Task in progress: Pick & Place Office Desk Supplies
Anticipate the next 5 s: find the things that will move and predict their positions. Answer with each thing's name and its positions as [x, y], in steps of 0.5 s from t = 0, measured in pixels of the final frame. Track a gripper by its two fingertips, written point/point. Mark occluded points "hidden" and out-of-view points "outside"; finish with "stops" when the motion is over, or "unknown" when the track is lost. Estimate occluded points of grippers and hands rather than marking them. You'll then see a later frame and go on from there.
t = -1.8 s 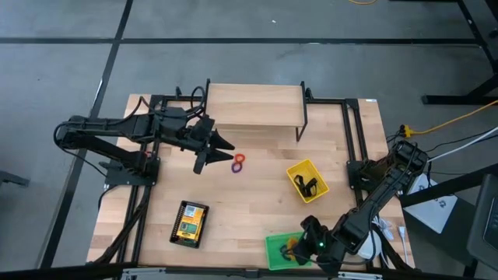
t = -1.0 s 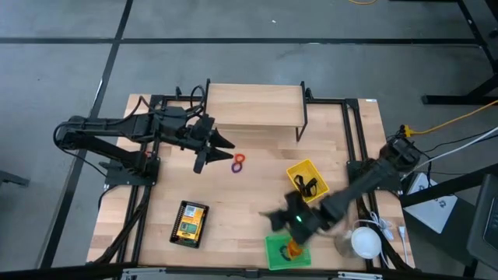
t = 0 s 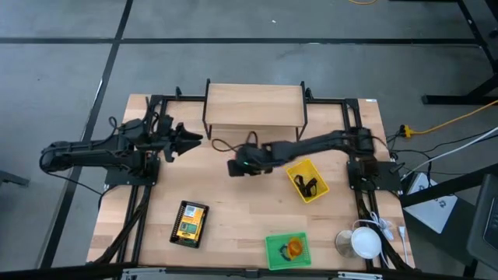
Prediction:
robot's left gripper: [203, 137]/[201, 142] [203, 142]/[201, 147] [203, 145]/[200, 150] [202, 148]/[199, 153] [203, 148]/[199, 153] [203, 147]/[200, 151] [203, 146]/[200, 151] [216, 156]/[214, 161] [229, 165]/[227, 170] [237, 170]/[235, 175] [235, 174]/[234, 180]
robot's right gripper: [237, 171]/[245, 171] [238, 160]/[246, 159] [238, 157]/[246, 158] [241, 162]/[247, 162] [247, 163]/[248, 163] [242, 160]/[242, 160] [244, 178]/[244, 178] [279, 230]/[279, 230] [285, 246]/[285, 246] [282, 246]/[287, 243] [284, 238]/[293, 232]

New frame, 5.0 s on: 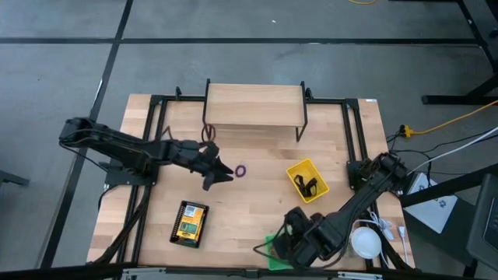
purple ring: [240, 170] [240, 170] hidden hidden [251, 174] [261, 175] [256, 178] [254, 180] [254, 179] [254, 177] [261, 191]
robot's left gripper: [235, 174]/[234, 180] [232, 164]/[236, 170] [239, 173]/[244, 178] [236, 169]/[241, 175] [247, 182]/[247, 183] [261, 184]/[261, 185] [254, 189]/[254, 190] [252, 191]/[252, 192] [252, 191]/[252, 191] [253, 190]/[252, 191] [248, 182]/[244, 186]
robot's right gripper: [284, 238]/[293, 232] [280, 218]/[289, 213] [280, 216]/[289, 212] [280, 215]/[288, 210] [277, 210]/[286, 205] [266, 194]/[274, 188] [263, 186]/[269, 177] [257, 182]/[263, 174] [254, 183]/[260, 176] [256, 179]/[257, 178] [260, 175]/[261, 174]

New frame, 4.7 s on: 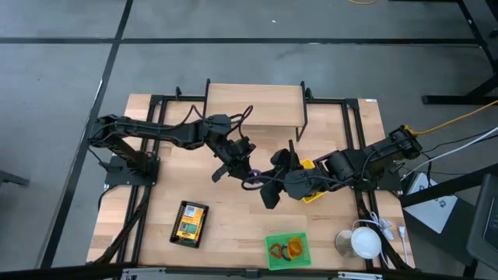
purple ring: [254, 177] [265, 200] [275, 223] [277, 249] [277, 251] stops
robot's left gripper: [254, 186]/[253, 187] [243, 174]/[236, 181] [225, 140]/[220, 148] [217, 139]/[212, 147] [220, 144]/[216, 151] [206, 121]/[204, 128] [180, 102]/[179, 107] [162, 106]/[158, 115] [155, 121]/[152, 130] [176, 129]/[175, 136] [194, 134]/[194, 139]
robot's right gripper: [256, 177]/[257, 176] [263, 176]/[263, 176] [278, 221]/[278, 221] [288, 251]/[289, 250] [284, 251]/[288, 250] [273, 235]/[280, 233] [264, 233]/[267, 226] [303, 222]/[297, 202] [342, 192]/[333, 178] [352, 178]/[343, 166] [337, 174]/[330, 164]

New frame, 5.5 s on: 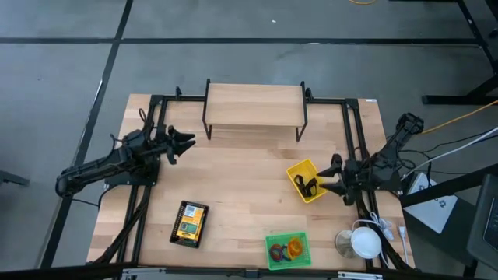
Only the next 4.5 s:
robot's left gripper: [196, 138]/[196, 143] [196, 138]/[197, 143] [197, 146]/[196, 152] [198, 153]/[196, 159] stops
robot's right gripper: [319, 184]/[317, 174] [321, 194]/[317, 183] [320, 184]/[317, 174] [316, 163]/[316, 154] stops

